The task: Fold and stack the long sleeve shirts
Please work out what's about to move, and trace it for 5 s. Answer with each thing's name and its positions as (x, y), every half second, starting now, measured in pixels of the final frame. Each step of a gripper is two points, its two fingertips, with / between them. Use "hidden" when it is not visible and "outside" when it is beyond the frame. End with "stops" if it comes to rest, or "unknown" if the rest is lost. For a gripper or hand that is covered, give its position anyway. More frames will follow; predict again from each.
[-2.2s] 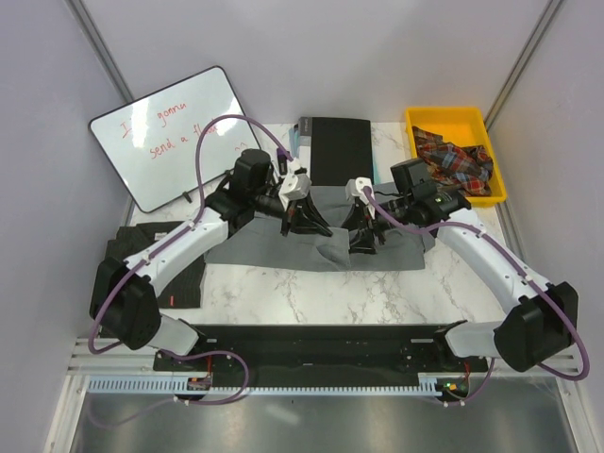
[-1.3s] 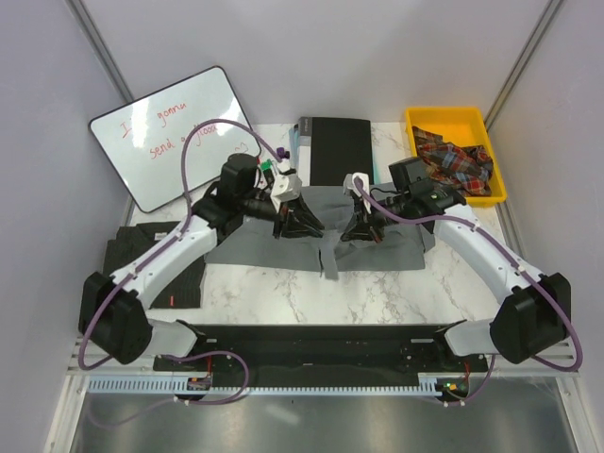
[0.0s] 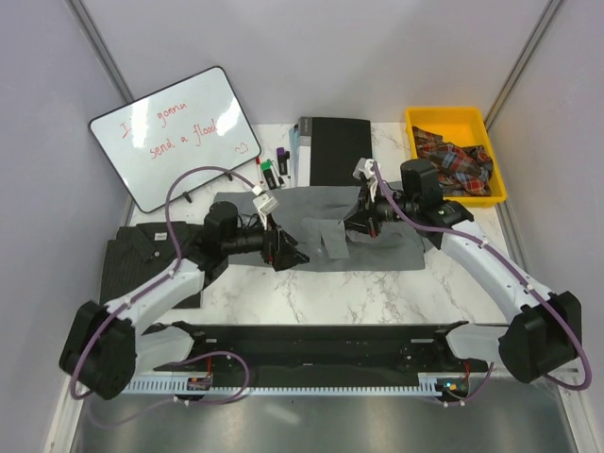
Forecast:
robot's left gripper: (298, 243)/(309, 258) (288, 227)/(305, 243) (312, 238)/(324, 268) (338, 222)/(344, 246) (339, 216)/(346, 239) (338, 211)/(341, 216) (298, 182)/(298, 182) (313, 138)/(313, 138) (332, 133)/(332, 133) (321, 130)/(321, 130) (278, 209)/(278, 209)
robot's right gripper: (339, 225)/(339, 225) (341, 217)/(341, 217) (336, 211)/(336, 211) (338, 195)/(338, 195) (342, 195)/(342, 195) (342, 200)/(342, 200) (341, 192)/(343, 192) (366, 184)/(369, 183) (374, 219)/(374, 219) (369, 231)/(369, 231) (374, 226)/(374, 226)

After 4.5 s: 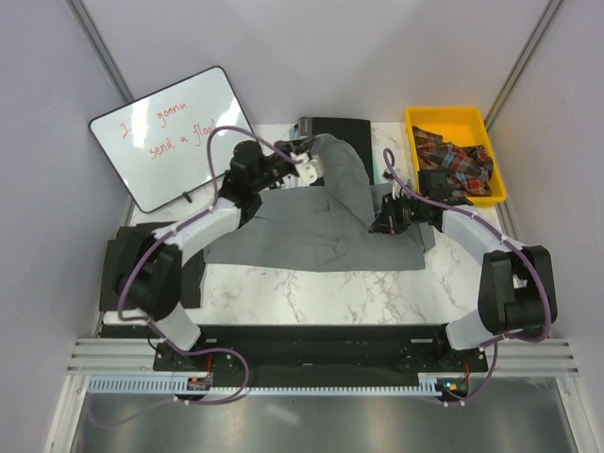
robot's left gripper: (315, 137)/(315, 137) (275, 217)/(275, 217) (265, 241)/(264, 249) (249, 206)/(252, 229) (255, 229)/(259, 235) (268, 224)/(274, 229) (271, 232)/(277, 236) (268, 226)/(268, 226) (255, 206)/(255, 206) (246, 197)/(257, 215) (246, 241)/(251, 261)
robot's right gripper: (370, 230)/(370, 230) (375, 226)/(375, 226) (375, 227)/(376, 226) (372, 213)/(373, 212) (370, 216)/(371, 215) (371, 215)/(373, 214) (371, 211)/(372, 210) (372, 212)/(373, 211) (375, 213)/(377, 212) (382, 217)/(387, 214) (419, 211)/(429, 208)

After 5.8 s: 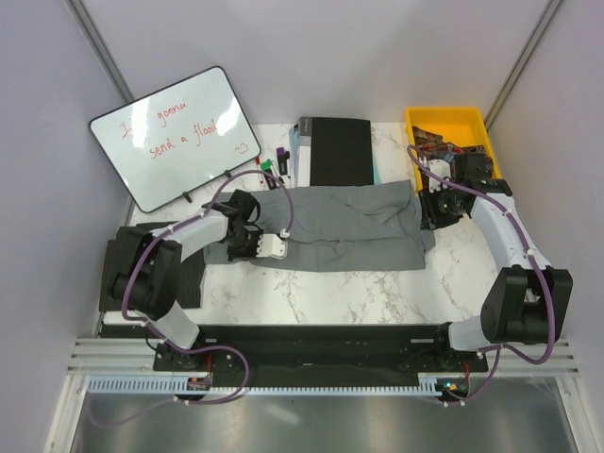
grey long sleeve shirt: (320, 227) (325, 242) (330, 256) (331, 260) (331, 260) (331, 260) (331, 260) (329, 260) (316, 251) (308, 244) (304, 240)
robot's left gripper: (247, 260)/(247, 260) (289, 305)/(286, 312) (299, 210)/(302, 223) (290, 219)/(298, 231) (269, 227)/(281, 243) (261, 231)/(274, 246) (256, 243)/(269, 257) (257, 251)/(266, 262) (252, 253)/(260, 261) (255, 258)/(262, 264) (253, 237)/(263, 254)
robot's right gripper: (422, 227)/(430, 224) (425, 227)/(434, 224) (431, 213)/(439, 210) (387, 166)/(399, 157) (386, 180)/(399, 170) (389, 186)/(398, 178) (393, 186)/(402, 180) (390, 182)/(390, 182) (350, 148)/(350, 148) (304, 128)/(304, 128) (332, 140)/(355, 117)

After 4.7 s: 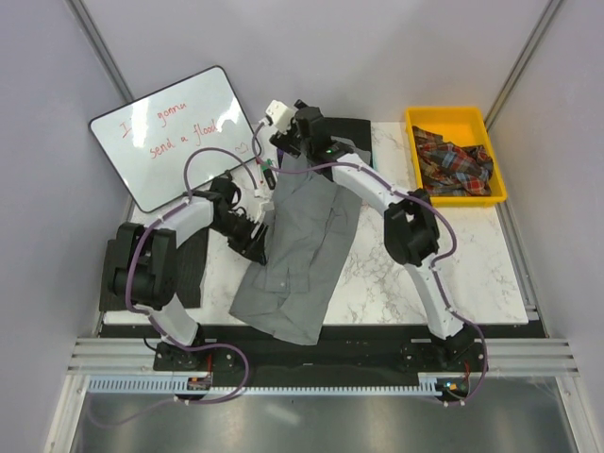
grey long sleeve shirt: (304, 241) (305, 239) (315, 236) (327, 233) stops
robot's left gripper: (255, 256)/(265, 263) (278, 268)/(278, 288) (307, 288)/(306, 304) (319, 276)/(319, 295) (329, 274)/(330, 293) (341, 282)/(342, 299) (342, 282)/(342, 291) (344, 276)/(345, 288) (344, 269)/(345, 286) (347, 270)/(349, 287) (346, 271)/(348, 291)
robot's right gripper: (293, 138)/(309, 115) (357, 142)/(385, 122) (388, 172)/(414, 161) (388, 196)/(408, 188) (382, 236)/(388, 236) (368, 249)/(373, 249) (366, 257)/(371, 257) stops

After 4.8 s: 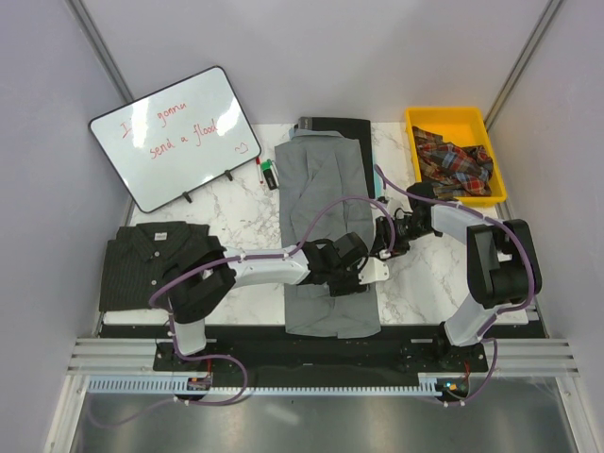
robot's left gripper: (346, 270)/(348, 290) (346, 278)/(346, 282) (346, 285)/(346, 286) (321, 260)/(322, 297) (290, 310)/(278, 341) (293, 320)/(280, 344) (296, 327)/(285, 345) (293, 308)/(283, 326) (287, 312)/(276, 329) (298, 316)/(287, 332) (296, 324)/(296, 324)
robot's right gripper: (368, 260)/(374, 260) (368, 260)/(375, 260) (369, 260)/(375, 260) (378, 231)/(395, 209) (390, 298)/(383, 270) (395, 337)/(382, 323) (378, 329)/(368, 318) (379, 328)/(368, 317) (378, 328)/(369, 317) (374, 328)/(366, 318) (366, 323)/(366, 323)

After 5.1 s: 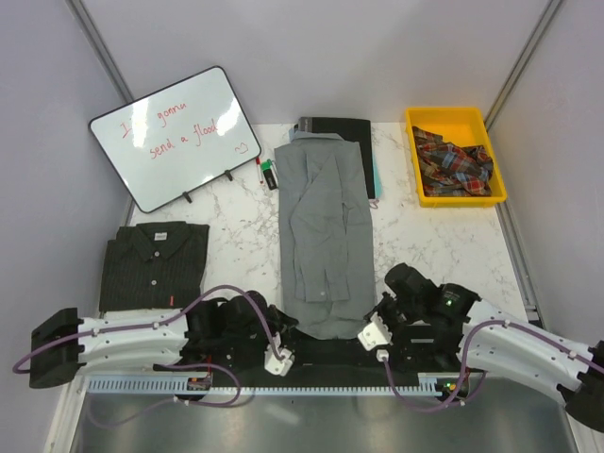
grey long sleeve shirt: (326, 235) (323, 248) (322, 231) (323, 224) (324, 221) (325, 221) (325, 221) (324, 224) stops
robot's left gripper: (298, 324)/(298, 324) (292, 328)/(292, 328) (293, 276)/(293, 276) (293, 251)/(293, 251) (295, 239)/(295, 239) (278, 199)/(283, 211) (301, 246)/(305, 256) (302, 277)/(305, 284) (290, 287)/(294, 298) (312, 283)/(312, 303) (327, 290)/(324, 307)
robot's right gripper: (364, 320)/(364, 320) (363, 313)/(363, 313) (359, 267)/(359, 267) (357, 243)/(357, 243) (358, 230)/(358, 230) (365, 208)/(367, 192) (349, 239)/(351, 234) (351, 276)/(353, 274) (350, 286)/(353, 285) (322, 239)/(325, 236) (319, 255)/(322, 253)

